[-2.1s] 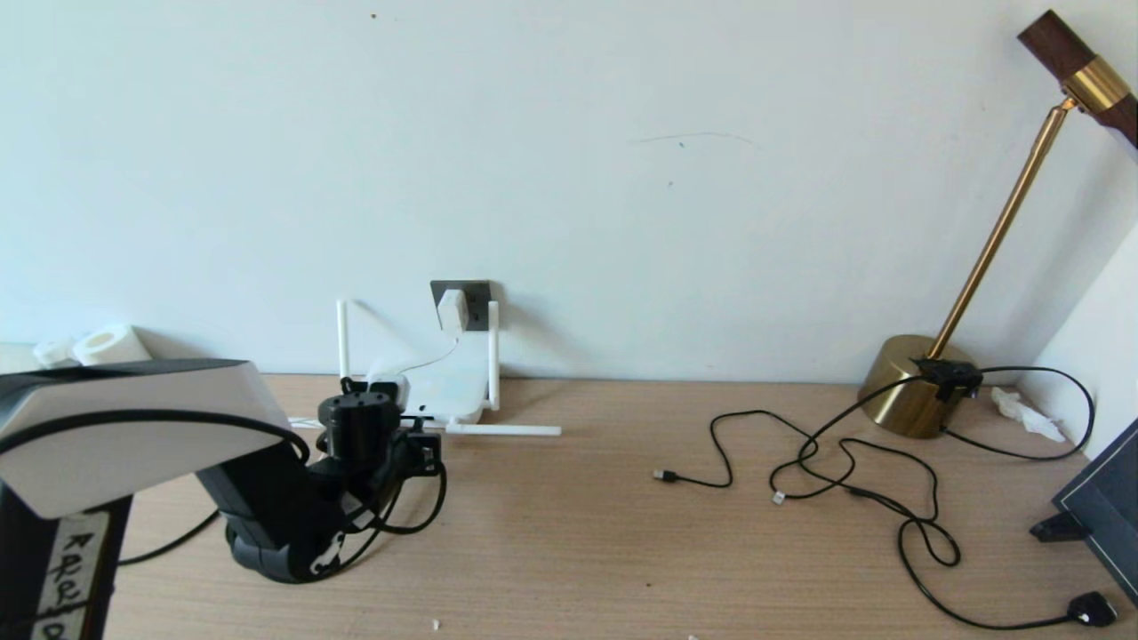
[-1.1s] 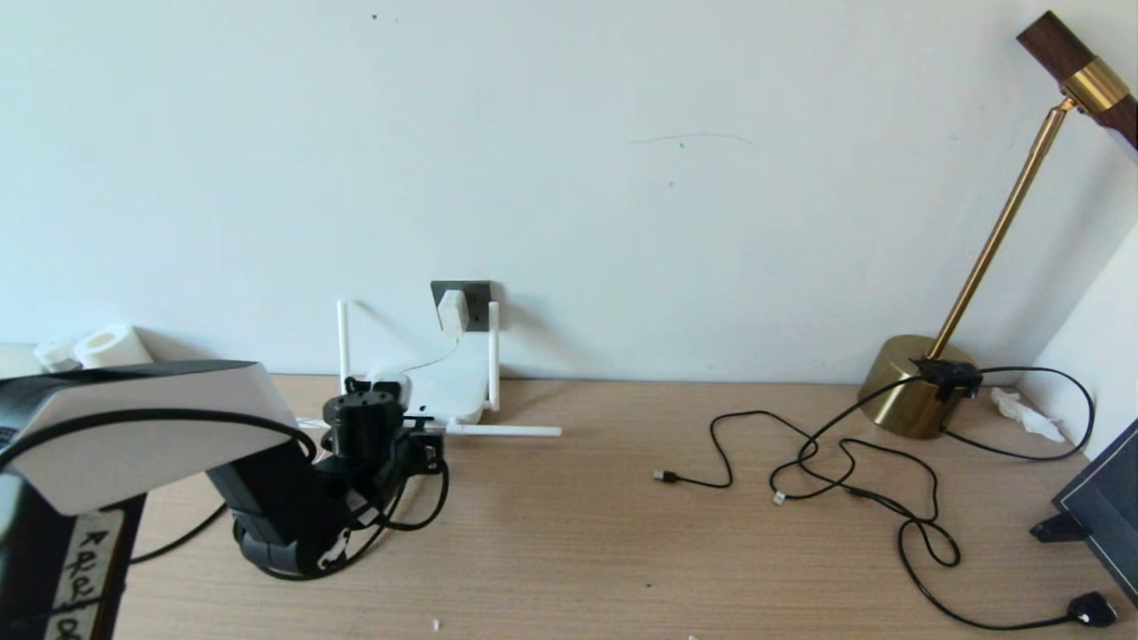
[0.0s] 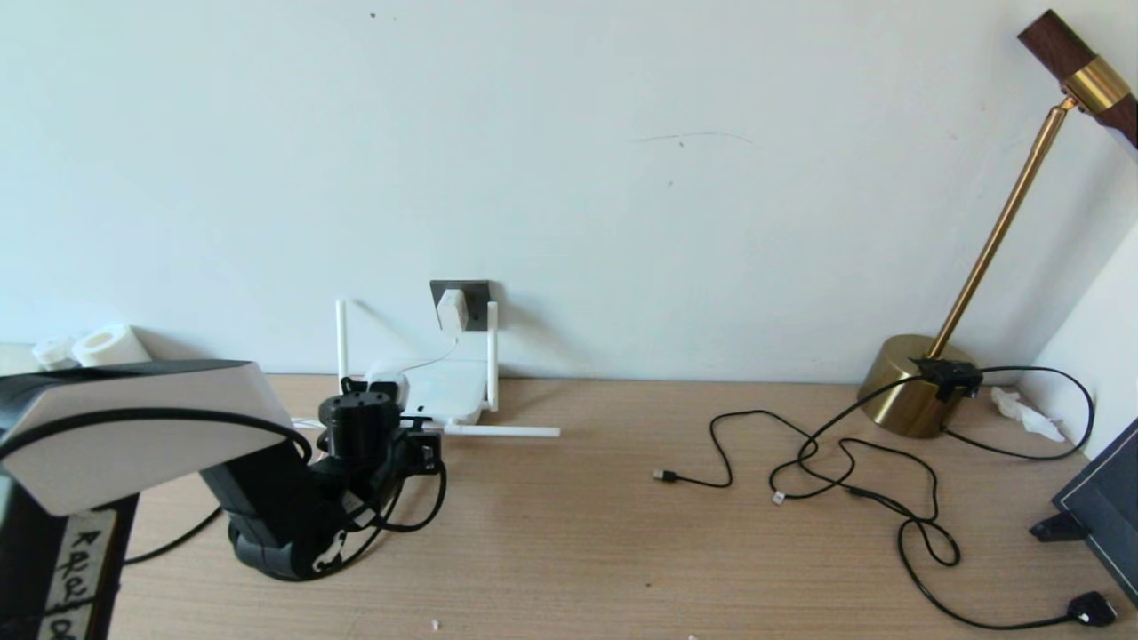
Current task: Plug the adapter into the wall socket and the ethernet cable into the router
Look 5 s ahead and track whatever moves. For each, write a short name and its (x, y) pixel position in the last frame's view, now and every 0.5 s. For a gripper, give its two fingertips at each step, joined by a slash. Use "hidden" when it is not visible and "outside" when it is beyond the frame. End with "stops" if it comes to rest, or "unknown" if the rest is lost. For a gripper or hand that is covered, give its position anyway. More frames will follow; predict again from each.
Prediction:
black robot gripper: (413, 421)/(427, 421) (411, 421)/(425, 421) (409, 422)/(424, 422) (406, 423)/(420, 423) (402, 423)/(416, 423) (404, 425)/(420, 425) (388, 423)/(424, 421) (353, 411)/(417, 408) (173, 465)/(244, 450) (76, 494)/(151, 473) outside

